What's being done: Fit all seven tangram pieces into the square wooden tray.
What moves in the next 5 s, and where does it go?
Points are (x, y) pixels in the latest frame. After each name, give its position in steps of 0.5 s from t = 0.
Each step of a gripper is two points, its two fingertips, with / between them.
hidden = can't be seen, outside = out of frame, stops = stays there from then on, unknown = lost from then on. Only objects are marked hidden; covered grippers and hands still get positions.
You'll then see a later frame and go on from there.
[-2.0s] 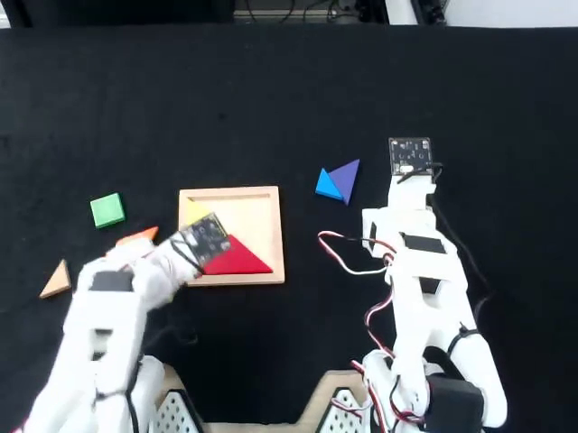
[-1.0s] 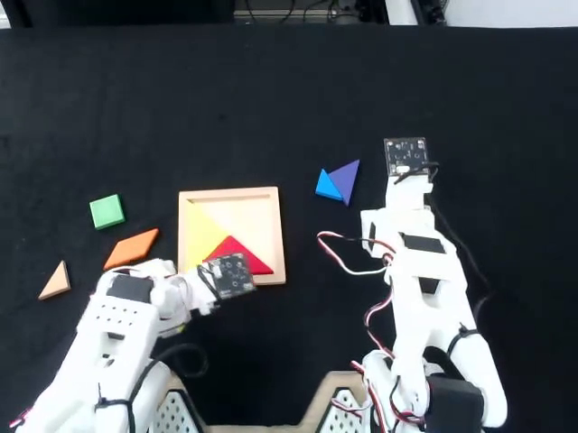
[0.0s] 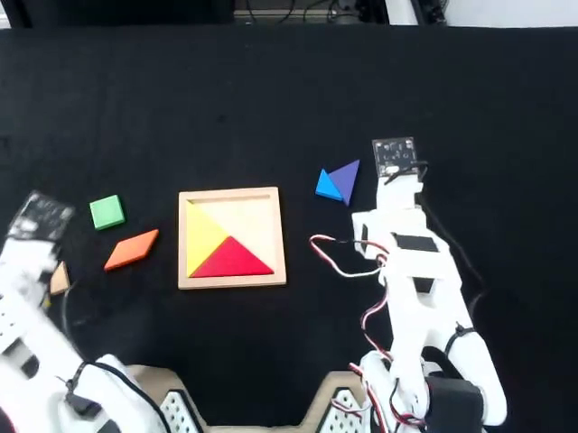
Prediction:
small tan triangle: (57, 281) hidden (57, 281) (64, 282) (79, 296) hidden hidden (89, 297) (90, 297) (90, 298) hidden
left gripper: (38, 281)/(47, 286) (43, 296)/(52, 301) (45, 281)/(54, 287) (50, 276)/(59, 281) (62, 290)/(71, 296) (72, 298)/(81, 305) (64, 303)/(73, 309) (63, 303)/(72, 309) (73, 299)/(82, 305) (78, 297)/(87, 303) (84, 284)/(92, 290)

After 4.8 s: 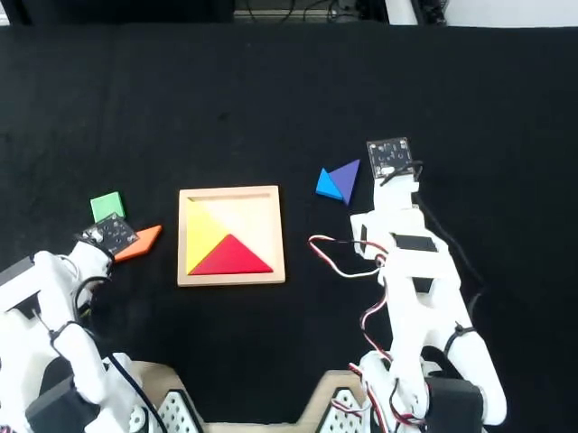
orange parallelogram: (135, 244) (135, 244) (138, 242) (139, 243) (140, 241) (140, 241) (144, 240) (154, 236) (182, 227) (241, 227) (254, 246)
left gripper: (77, 298)/(85, 304) (96, 262)/(104, 269) (106, 243)/(115, 250) (130, 233)/(142, 255) (133, 233)/(145, 260) (133, 233)/(144, 261) (137, 233)/(146, 256) (147, 229)/(155, 249) (175, 218)/(180, 238) (234, 219)/(233, 239) (250, 235)/(245, 255)
right gripper: (390, 219)/(379, 220) (390, 219)/(379, 220) (390, 219)/(379, 220) (390, 219)/(379, 220) (390, 219)/(379, 220) (390, 219)/(379, 220) (390, 219)/(379, 220) (390, 219)/(379, 220) (394, 220)/(384, 220) (420, 224)/(409, 223) (432, 226)/(421, 225)

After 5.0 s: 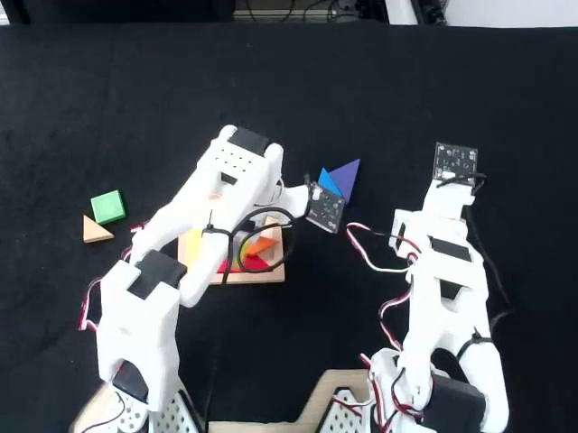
orange parallelogram: (254, 246) (254, 244) (252, 244) (253, 241) (259, 228) (260, 224) stops
left gripper: (250, 235)/(245, 255) (242, 229)/(232, 261) (244, 227)/(237, 254) (236, 223)/(231, 249) (243, 207)/(240, 229) (246, 203)/(244, 224) (249, 207)/(247, 230) (260, 207)/(258, 229) (249, 214)/(250, 231) (150, 249)/(160, 260) (94, 289)/(112, 292)
right gripper: (432, 226)/(421, 225) (432, 226)/(421, 225) (427, 226)/(416, 224) (428, 226)/(417, 224) (428, 226)/(417, 224) (428, 226)/(417, 224) (428, 226)/(417, 224) (428, 226)/(417, 224) (420, 222)/(410, 220) (382, 202)/(372, 204) (312, 182)/(303, 188)

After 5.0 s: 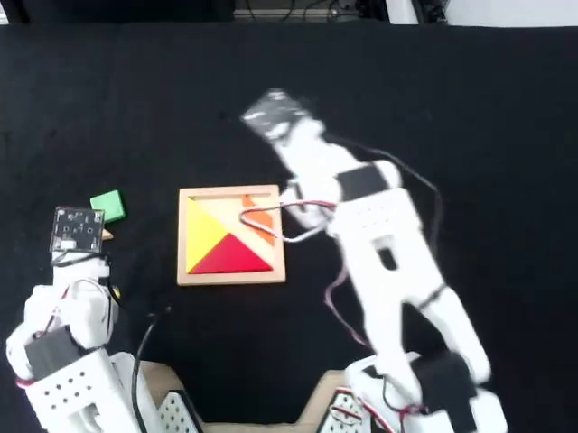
right gripper: (312, 182)/(303, 188) (256, 212)/(250, 220) (258, 218)/(252, 226) (256, 217)/(250, 225) (253, 214)/(247, 222) (246, 212)/(241, 220) (246, 213)/(241, 221) (248, 212)/(242, 221) stops

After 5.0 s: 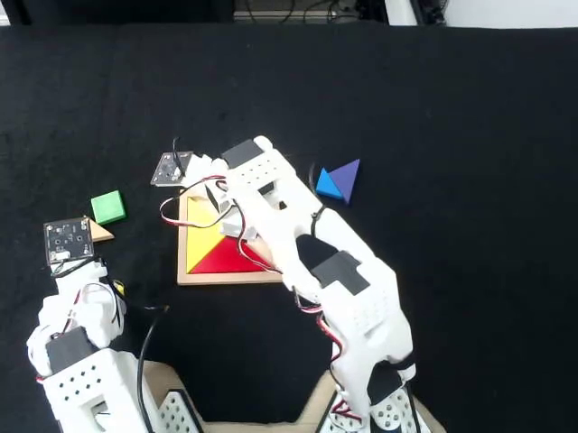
right gripper: (252, 214)/(247, 222) (255, 215)/(250, 223) (254, 212)/(249, 220) (254, 210)/(249, 218) (262, 213)/(257, 221) (257, 210)/(251, 218) (244, 206)/(238, 214) (242, 205)/(237, 213) (242, 224)/(237, 233) (252, 223)/(247, 232) (253, 221)/(247, 230)

